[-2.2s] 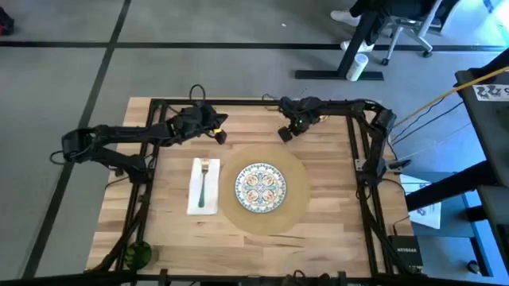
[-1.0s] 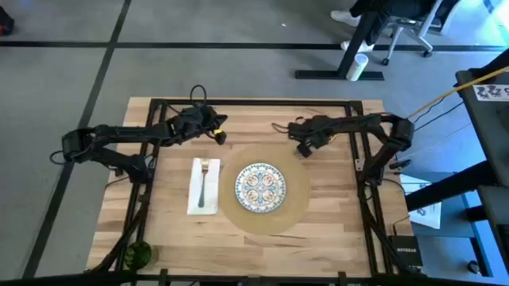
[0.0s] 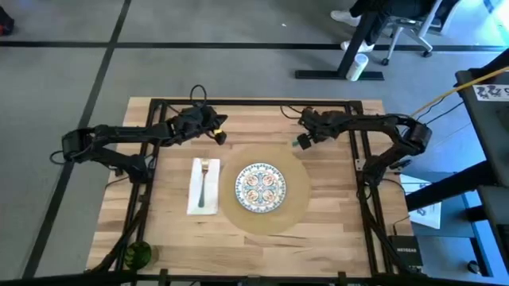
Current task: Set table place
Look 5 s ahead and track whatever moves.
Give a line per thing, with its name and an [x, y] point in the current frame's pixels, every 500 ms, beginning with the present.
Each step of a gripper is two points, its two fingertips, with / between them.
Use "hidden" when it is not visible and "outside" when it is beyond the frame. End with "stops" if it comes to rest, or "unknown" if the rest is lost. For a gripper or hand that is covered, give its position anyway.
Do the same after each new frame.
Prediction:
gold spoon with green handle: [314, 137] [314, 137] [316, 138] [319, 141] [321, 144] [322, 145] [324, 146] stops
right gripper: [316, 133]/[318, 140] [314, 133]/[317, 139] [315, 135]/[320, 140] [317, 137]/[322, 141] [318, 139]/[324, 141] [319, 142]/[325, 144] [321, 143]/[327, 144] [323, 143]/[329, 143] [323, 143]/[332, 141] stops

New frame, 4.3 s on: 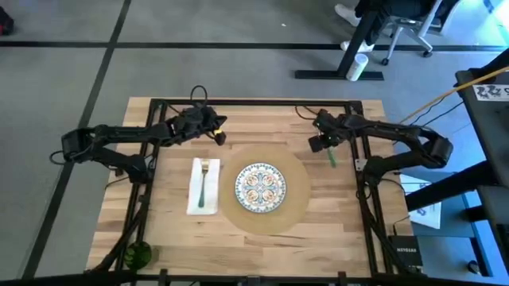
gold spoon with green handle: [328, 146] [327, 146] [327, 146] [327, 145] [327, 145] [327, 145] [327, 145] [327, 145] [321, 146] [310, 156] [298, 172]
right gripper: [323, 143]/[333, 140] [322, 143]/[333, 140] [322, 143]/[332, 139] [321, 143]/[332, 139] [322, 143]/[331, 140] [322, 144]/[331, 140] [323, 144]/[330, 141] [324, 143]/[328, 141] [317, 143]/[321, 141] [307, 152]/[311, 151] [295, 167]/[299, 167]

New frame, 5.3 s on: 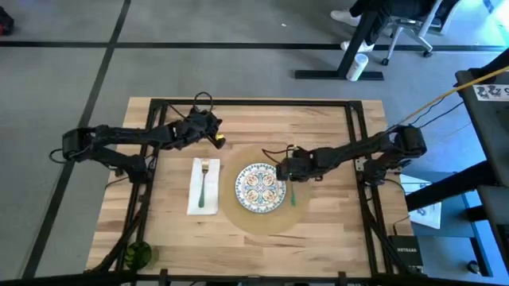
left gripper: [222, 121]/[221, 137] [221, 122]/[221, 137] [221, 122]/[221, 138] [220, 123]/[221, 139] [220, 123]/[221, 139] [220, 123]/[221, 139] [221, 125]/[222, 142] [221, 131]/[223, 149] [211, 126]/[216, 145] [196, 109]/[205, 122] [198, 102]/[206, 107]
right gripper: [289, 176]/[293, 176] [288, 178]/[292, 178] [288, 179]/[292, 179] [287, 180]/[292, 180] [287, 180]/[292, 180] [286, 180]/[293, 180] [284, 178]/[295, 178] [283, 172]/[296, 171] [280, 153]/[291, 149] [278, 140]/[287, 132] [278, 138]/[286, 130]

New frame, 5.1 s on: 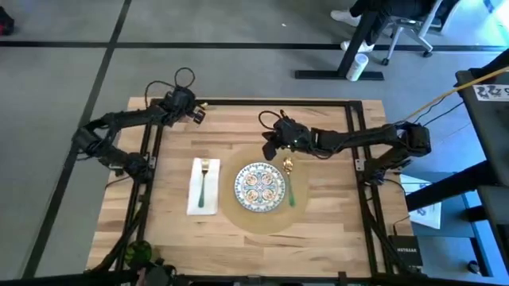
left gripper: [199, 101]/[207, 105] [212, 101]/[215, 104] [214, 109]/[219, 115] [214, 112]/[220, 119] [214, 111]/[219, 119] [213, 111]/[219, 119] [193, 126]/[199, 138] [178, 151]/[179, 168] [170, 187]/[167, 203] [158, 217]/[154, 232] [155, 232]/[147, 246]

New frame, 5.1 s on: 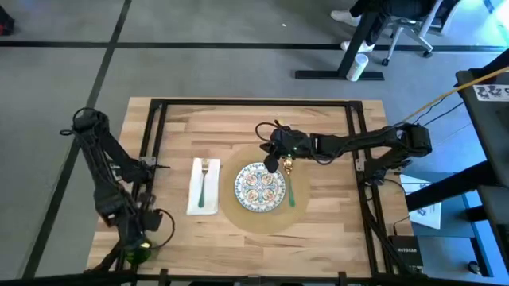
green glass goblet: [139, 250] [139, 250] [139, 250] [139, 250] hidden hidden hidden [195, 201] [225, 165] [244, 146] [248, 145]
left gripper: [154, 234]/[146, 248] [154, 236]/[147, 249] [154, 237]/[148, 251] [153, 241]/[147, 256] [159, 235]/[151, 251] [166, 228]/[158, 243] [178, 217]/[169, 232] [200, 192]/[193, 208] [225, 157]/[222, 173] [244, 137]/[241, 152] [250, 137]/[243, 151]
right gripper: [274, 142]/[279, 130] [274, 143]/[279, 131] [274, 143]/[279, 131] [274, 143]/[279, 131] [274, 143]/[279, 131] [274, 143]/[279, 131] [274, 143]/[279, 131] [274, 143]/[279, 130] [279, 140]/[286, 125] [288, 135]/[301, 116] [288, 136]/[300, 115]

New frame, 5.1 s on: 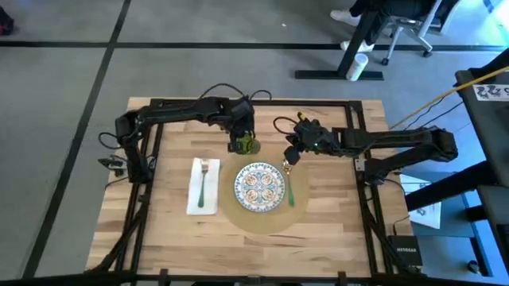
left gripper: [251, 137]/[243, 150] [254, 135]/[244, 148] [257, 136]/[244, 148] [260, 134]/[244, 148] [258, 134]/[241, 147] [257, 133]/[238, 147] [260, 133]/[240, 146] [262, 132]/[243, 145] [264, 132]/[245, 145] stops

